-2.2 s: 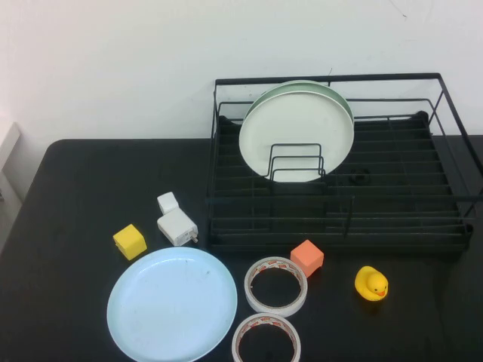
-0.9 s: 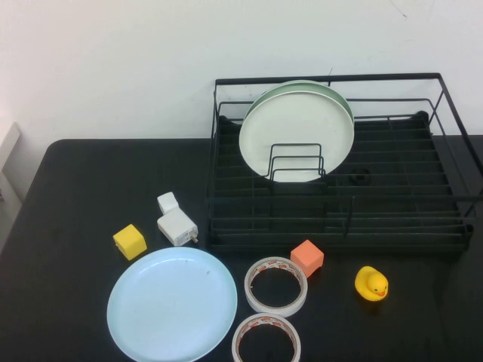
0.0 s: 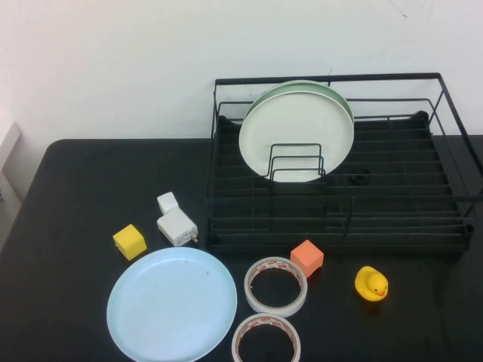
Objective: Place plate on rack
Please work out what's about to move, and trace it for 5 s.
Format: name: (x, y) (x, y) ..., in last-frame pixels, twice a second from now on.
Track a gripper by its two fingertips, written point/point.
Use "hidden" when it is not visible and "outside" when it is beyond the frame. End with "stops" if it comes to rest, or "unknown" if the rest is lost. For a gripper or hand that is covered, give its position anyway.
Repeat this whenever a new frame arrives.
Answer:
light blue plate: (172, 305) (172, 305) (172, 305) (172, 305) (172, 305) (173, 305) (175, 306) (180, 290) (187, 263) (231, 226) (306, 246)
white tape roll: (266, 345) (266, 345) (266, 345) (266, 345) (266, 345) (266, 345) (266, 345) (270, 348) (277, 351) stops
robot's left gripper: outside outside (25, 325)/(67, 324) (79, 316)/(119, 312) (99, 319)/(132, 315) (109, 318)/(129, 315) (118, 316)/(122, 315) (125, 319)/(125, 319) (116, 268)/(117, 268) (149, 191)/(149, 191) (229, 193)/(230, 193)

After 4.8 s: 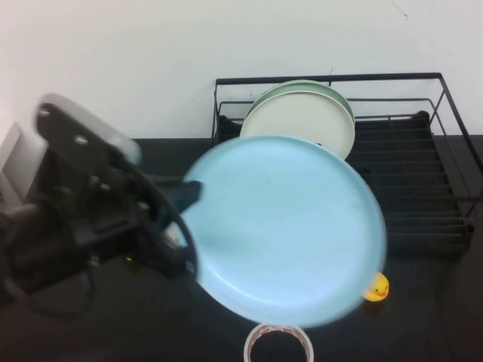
light blue plate: (281, 231) (343, 270) (354, 263) (365, 256) (368, 227) (355, 115) (315, 82) (302, 103) (298, 111) (300, 126) (298, 134)
robot's left gripper: (197, 189)/(197, 190) (262, 197)/(263, 197) (260, 166)/(260, 167) (287, 180)/(287, 180) (232, 147)/(270, 177) (32, 119)/(45, 119) (134, 256)/(134, 256) (204, 355)/(204, 355) (198, 348)/(199, 348) stops
robot's right gripper: outside (425, 197)/(438, 162) (390, 265)/(390, 223) (387, 237)/(390, 215) (390, 202)/(393, 190) (371, 88)/(374, 74) (324, 40)/(325, 29) (311, 90)/(313, 81) (307, 94)/(309, 85) (310, 86)/(317, 69) (314, 61)/(322, 44)

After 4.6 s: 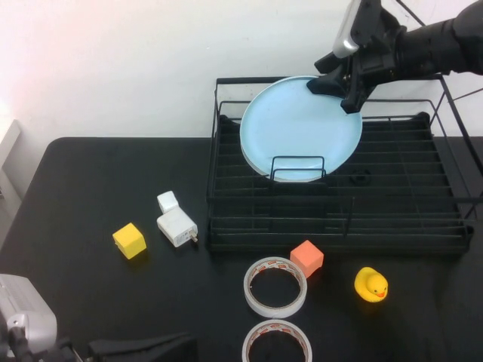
light blue plate: (300, 129) (297, 136) (294, 143) (291, 149) stops
robot's left gripper: (198, 348)/(199, 348) (198, 347)/(198, 347) (201, 350)/(201, 350) (133, 298)/(134, 298) (91, 281)/(91, 281) stops
robot's right gripper: (310, 86)/(317, 69) (316, 51)/(324, 33) (330, 65)/(334, 56) outside outside outside outside outside outside outside outside

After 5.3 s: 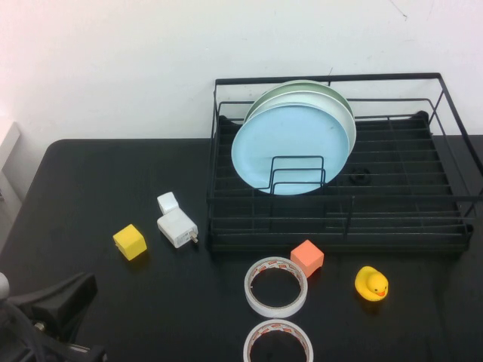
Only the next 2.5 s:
robot's left gripper: (93, 282)/(93, 282) (90, 281)/(90, 281) (55, 294)/(55, 294) outside outside outside

